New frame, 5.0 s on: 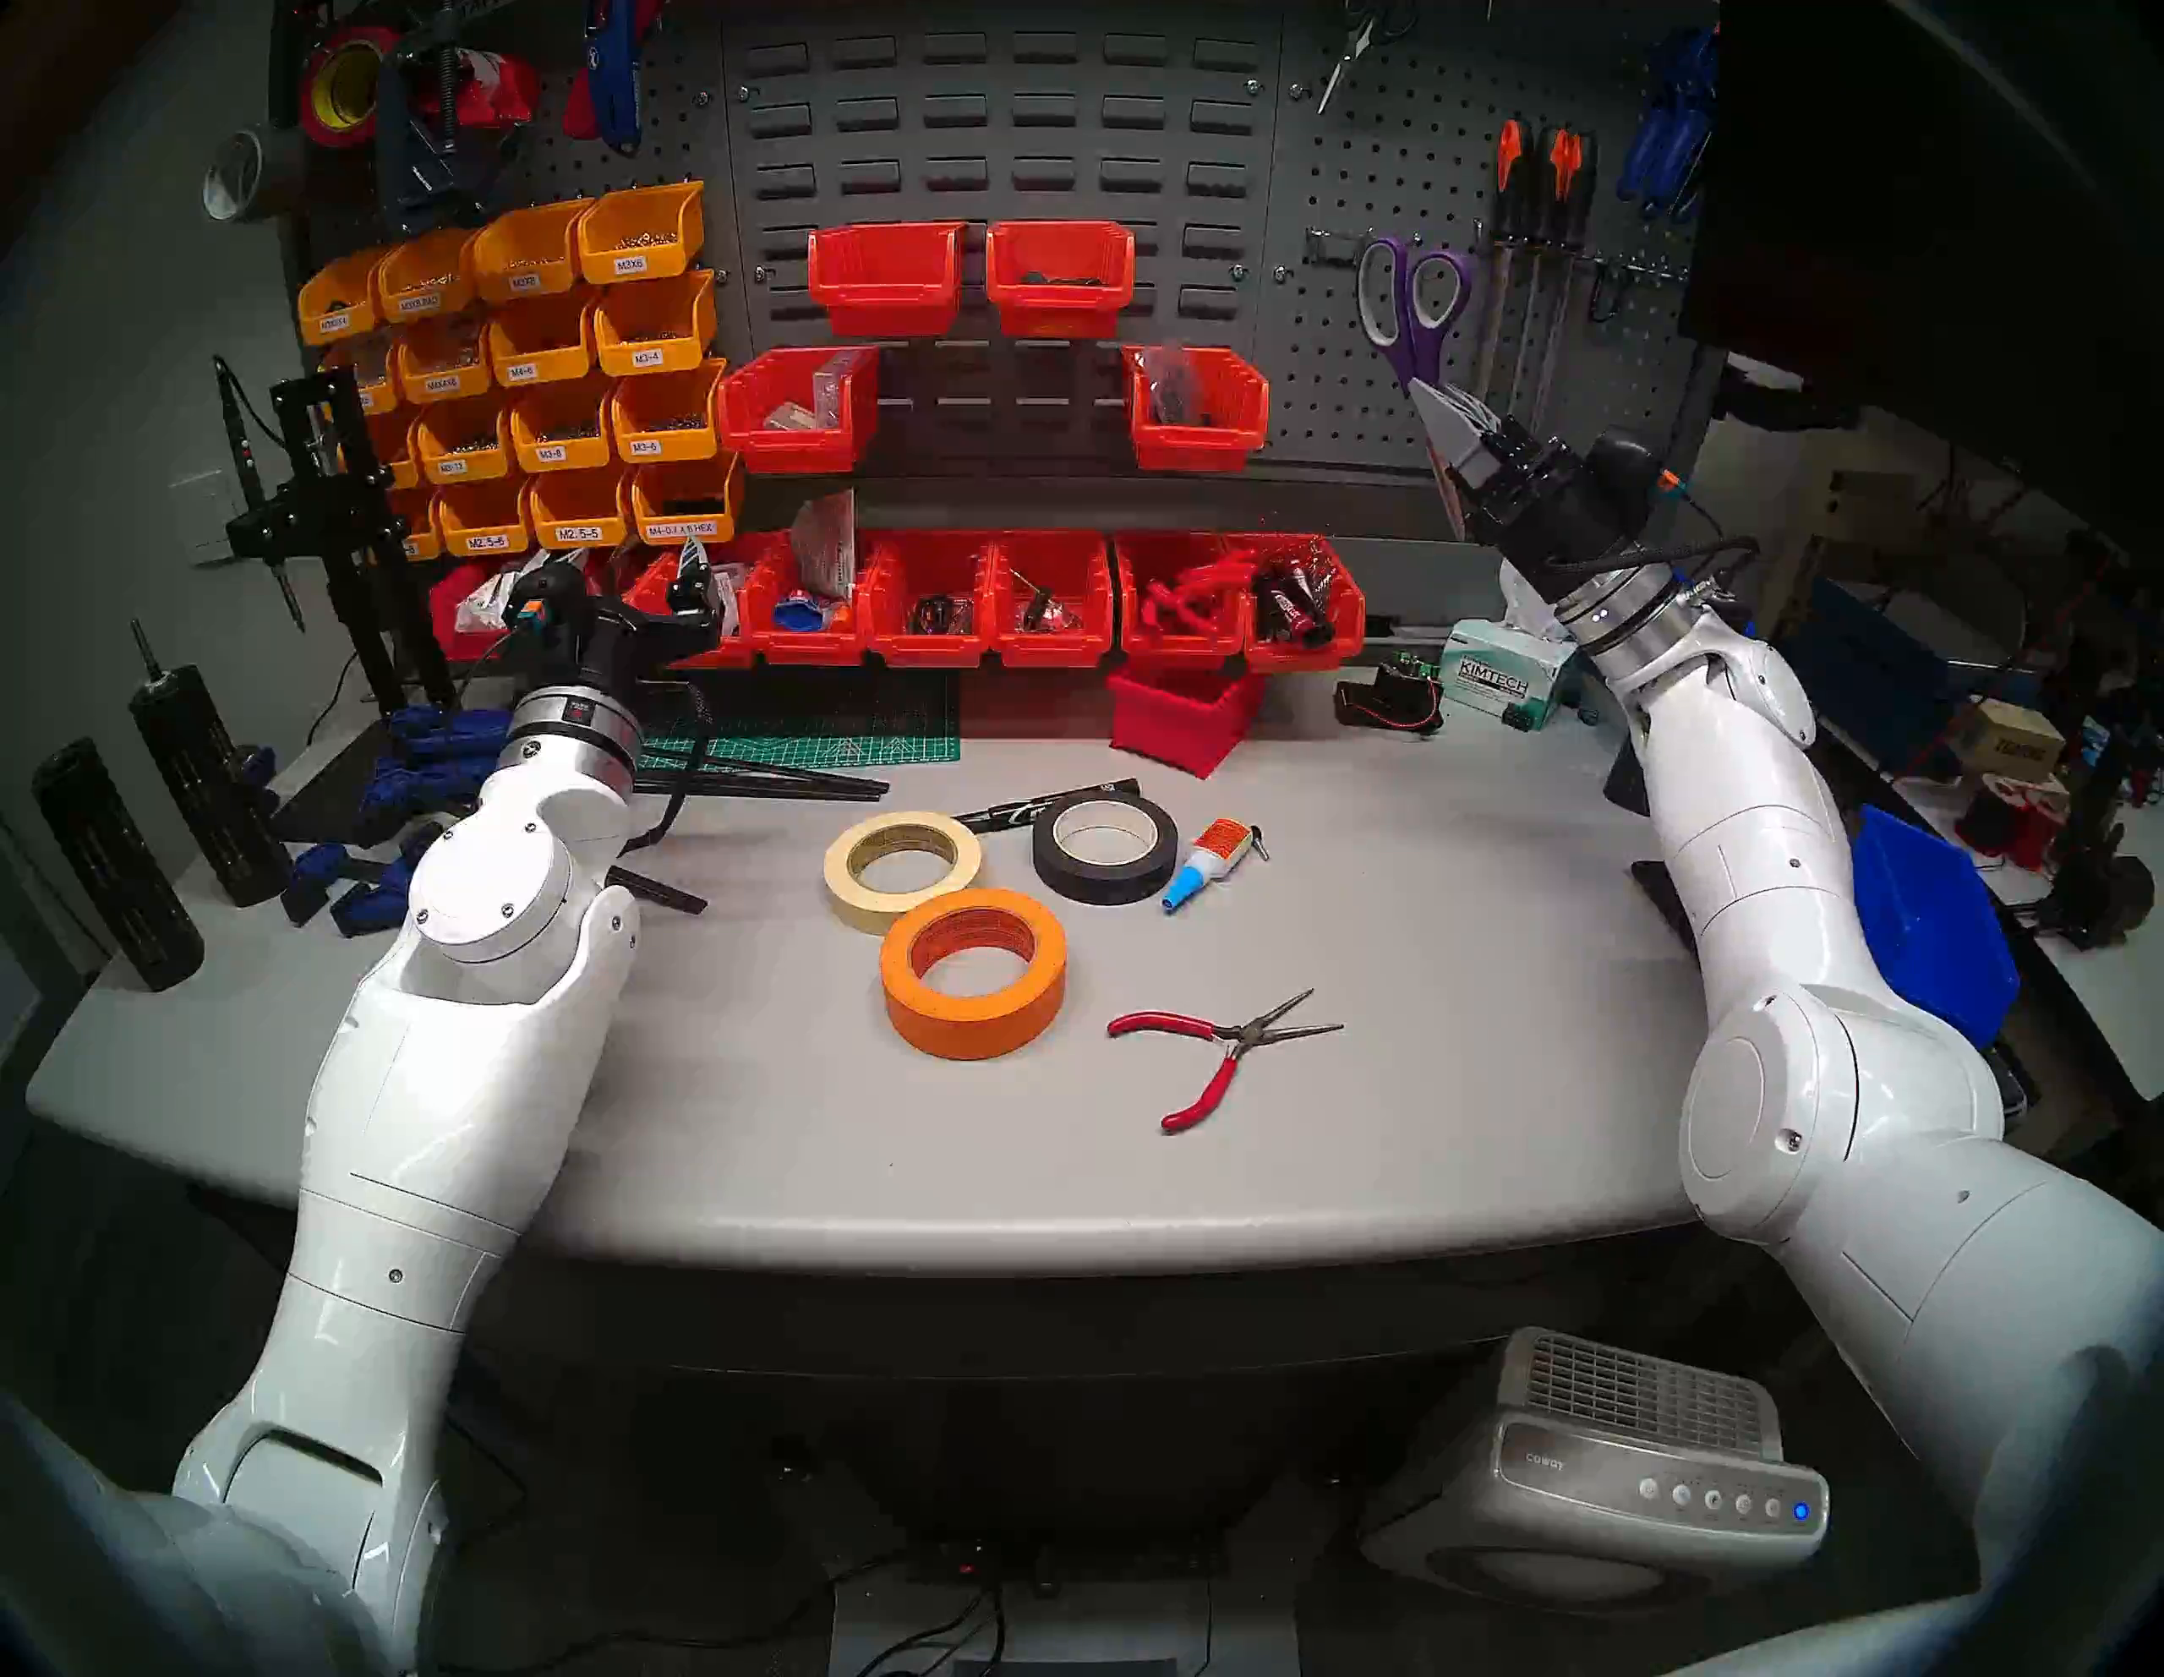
purple-handled scissors: [1423, 358] [1420, 335] [1423, 328] [1434, 311] [1445, 311] [1448, 311] [1451, 314] [1446, 318] [1430, 319] stops
robot's right gripper: [1467, 428]/[1466, 429] [1463, 406]/[1462, 407] [1468, 401]/[1468, 402] [1479, 384]/[1477, 385] [1487, 382]/[1486, 383] [1491, 378]/[1490, 379] [1493, 381]/[1492, 381] [1485, 390]/[1484, 391] [1473, 386]/[1472, 387] [1445, 391]/[1444, 391] [1451, 387]/[1449, 388]

